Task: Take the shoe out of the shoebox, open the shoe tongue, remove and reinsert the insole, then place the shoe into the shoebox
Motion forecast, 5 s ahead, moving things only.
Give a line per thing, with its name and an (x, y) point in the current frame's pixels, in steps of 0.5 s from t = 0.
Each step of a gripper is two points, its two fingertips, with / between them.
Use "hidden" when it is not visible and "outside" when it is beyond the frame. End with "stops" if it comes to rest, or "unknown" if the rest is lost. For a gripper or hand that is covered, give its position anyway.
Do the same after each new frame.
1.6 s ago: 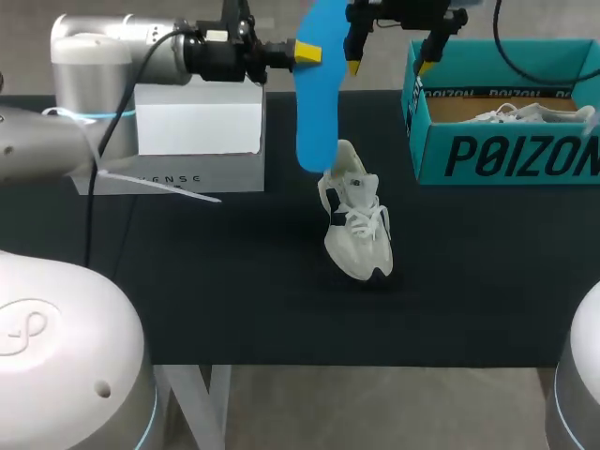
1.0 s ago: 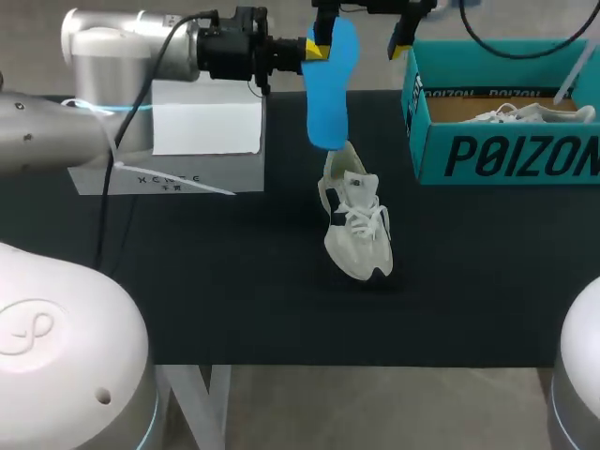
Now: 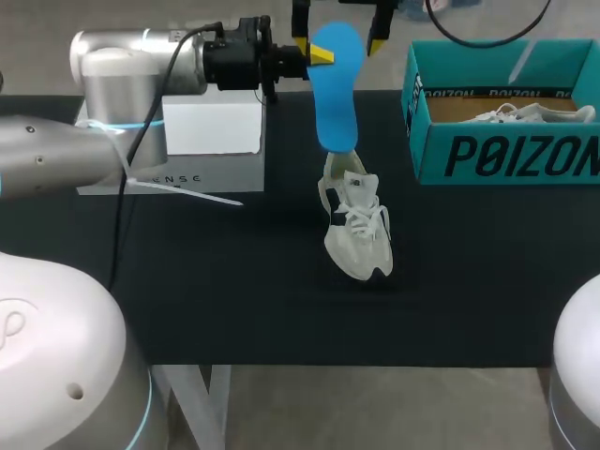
blue and black insole: (337, 83) (337, 90) (337, 94) (332, 89) (328, 84) (327, 83) (326, 82) (326, 82) (327, 80) (328, 73) (328, 61)
robot's left gripper: (333, 62)/(333, 60) (334, 65)/(334, 63) (335, 74)/(335, 71) (337, 70)/(337, 67) (325, 64)/(325, 62) (323, 60)/(323, 59) (323, 60)/(322, 59) (323, 60)/(323, 59) (323, 60)/(322, 59) (324, 53)/(324, 52) (324, 49)/(324, 49)
robot's right gripper: (306, 51)/(364, 53) (309, 60)/(367, 66) (310, 63)/(368, 70) (305, 54)/(362, 63) (336, 50)/(387, 62) (350, 54)/(396, 68) (385, 35)/(416, 66) (402, 38)/(412, 79) (407, 38)/(410, 83) stops

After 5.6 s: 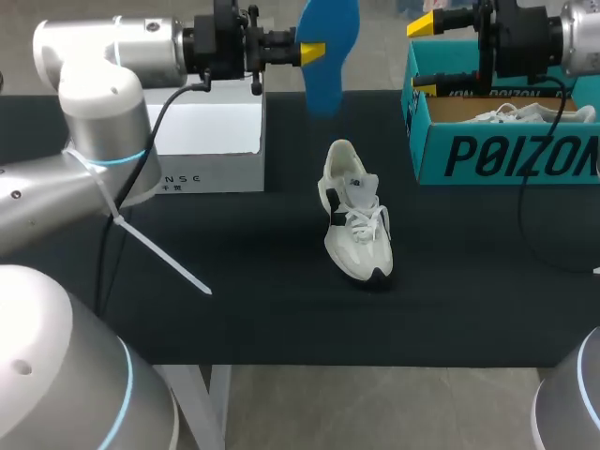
blue and black insole: (328, 49) (333, 45) (334, 50) (346, 55) (361, 59) (369, 57) (376, 55) (380, 53) stops
robot's left gripper: (324, 46)/(324, 49) (330, 44)/(330, 47) (330, 51)/(330, 54) (336, 44)/(336, 47) (357, 60)/(357, 63) (372, 59)/(372, 61) (375, 57)/(375, 60) (355, 47)/(353, 71) (280, 72)/(265, 111) (208, 88)/(190, 131) (183, 101)/(164, 145)
robot's right gripper: (407, 34)/(411, 80) (407, 34)/(411, 80) (407, 34)/(411, 80) (405, 31)/(408, 77) (392, 32)/(396, 76) (377, 48)/(379, 63) (377, 56)/(378, 63) (380, 61)/(380, 63) (385, 59)/(385, 61) stops

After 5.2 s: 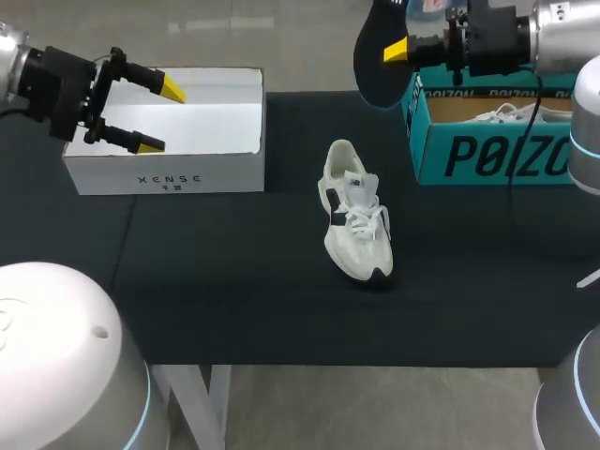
blue and black insole: (382, 52) (378, 53) (366, 61) (355, 70) (347, 77) (338, 83) (338, 95) (338, 107) (339, 119) (339, 131) (341, 143)
robot's right gripper: (384, 57)/(384, 59) (381, 58)/(382, 60) (369, 65)/(370, 65) (350, 92)/(351, 92) (340, 92)/(340, 92) (341, 106)/(342, 106) (336, 124)/(337, 124) (341, 131)/(342, 130) (340, 143)/(341, 142) (341, 152)/(342, 152) (341, 169)/(342, 169)

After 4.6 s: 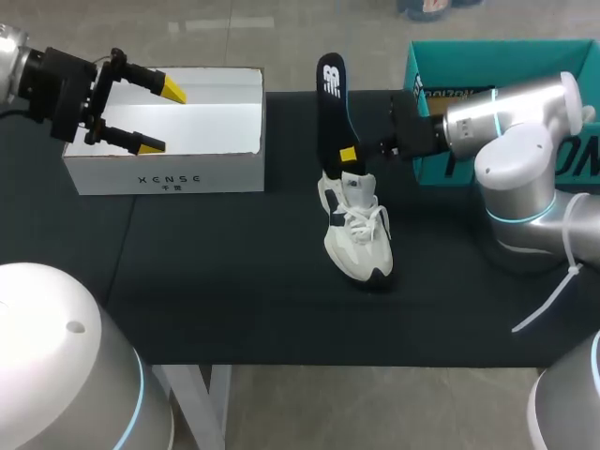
blue and black insole: (339, 133) (341, 146) (346, 147) (345, 155) (348, 162) (347, 173) (346, 182) (347, 191) (347, 196) (347, 203) (350, 209)
robot's right gripper: (341, 157)/(342, 156) (343, 171)/(344, 171) (341, 160)/(346, 159) (341, 165)/(342, 165) (341, 168)/(346, 167) (343, 163)/(344, 163) (342, 168)/(347, 167) (347, 173)/(347, 173) (346, 174)/(352, 173) (344, 169)/(345, 169) (343, 178)/(348, 178)

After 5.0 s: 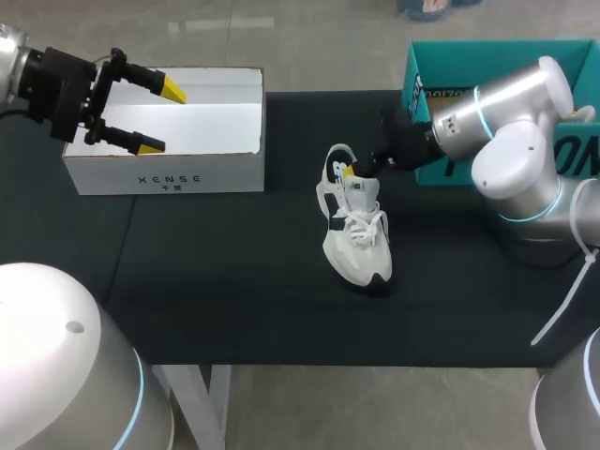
blue and black insole: (350, 209) (349, 214) (352, 221) (353, 221) (353, 221) (353, 220) (353, 219) (353, 219) (353, 219) (353, 219) hidden
robot's right gripper: (343, 178)/(348, 178) (340, 173)/(341, 173) (340, 187)/(345, 187) (339, 174)/(341, 174) (340, 180)/(344, 180) (330, 170)/(353, 169) (336, 160)/(352, 160) (348, 159)/(348, 159) (352, 159)/(352, 159) (347, 173)/(348, 173) (344, 186)/(345, 186)

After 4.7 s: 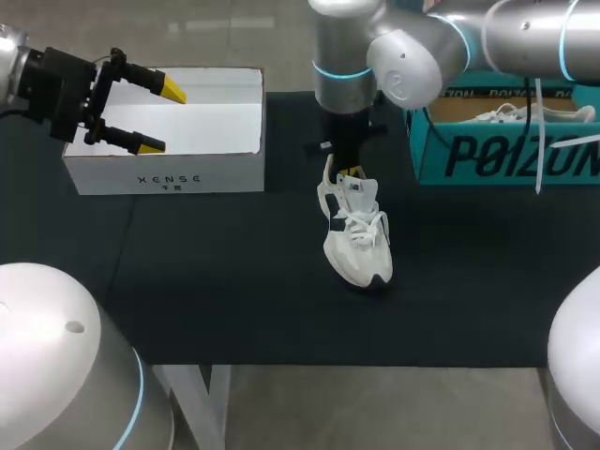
robot's right gripper: (346, 176)/(346, 176) (344, 196)/(345, 196) (346, 186)/(346, 186) (350, 211)/(350, 211) (347, 190)/(347, 190) (348, 168)/(348, 168) (346, 188)/(347, 188) (343, 204)/(357, 203) (328, 203)/(372, 199) stops

